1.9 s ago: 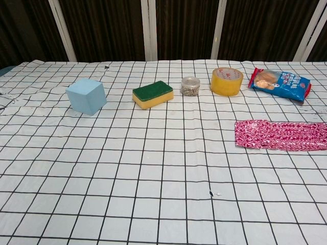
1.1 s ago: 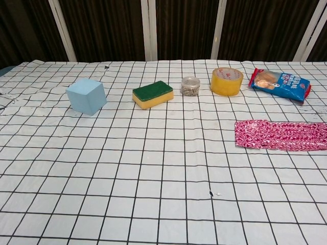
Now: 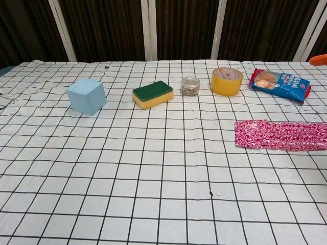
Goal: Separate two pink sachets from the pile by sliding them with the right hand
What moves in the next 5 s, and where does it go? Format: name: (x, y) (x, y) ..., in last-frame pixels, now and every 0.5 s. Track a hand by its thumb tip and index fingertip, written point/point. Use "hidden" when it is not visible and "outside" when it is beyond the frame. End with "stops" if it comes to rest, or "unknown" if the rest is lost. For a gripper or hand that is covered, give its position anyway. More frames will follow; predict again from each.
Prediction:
pink patterned sachet: (247, 135) (247, 135) (247, 135) (247, 135) (247, 135) (247, 135) (241, 136) (229, 136) (224, 136) stops
robot hand: (326, 102)/(310, 61) (324, 132)/(279, 90) (305, 147)/(256, 107) (290, 154)/(244, 118) (287, 158)/(245, 127) (285, 162)/(245, 134) (277, 163)/(239, 135) (260, 161)/(224, 133) (245, 155)/(212, 127) (255, 147)/(222, 120) (268, 148)/(235, 121)

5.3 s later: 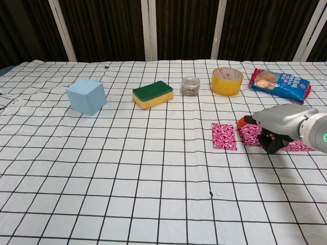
pink patterned sachet: (251, 133) (253, 133) (255, 138) (256, 143) (257, 144) (257, 144) (257, 145) (254, 150) (252, 159) (254, 170) (256, 177)
robot hand: (270, 151)/(238, 126) (275, 155)/(242, 130) (281, 162)/(244, 134) (282, 167)/(244, 137) (283, 165)/(244, 135) (286, 163)/(247, 133) (292, 169)/(253, 139) (293, 178)/(251, 146) (297, 189)/(250, 154) (306, 203)/(252, 165) (316, 200)/(257, 158)

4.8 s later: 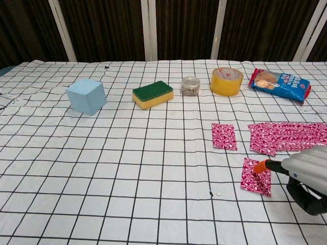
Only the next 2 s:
robot hand: (313, 211)/(254, 171) (320, 183)/(261, 140) (326, 130)/(301, 85) outside outside

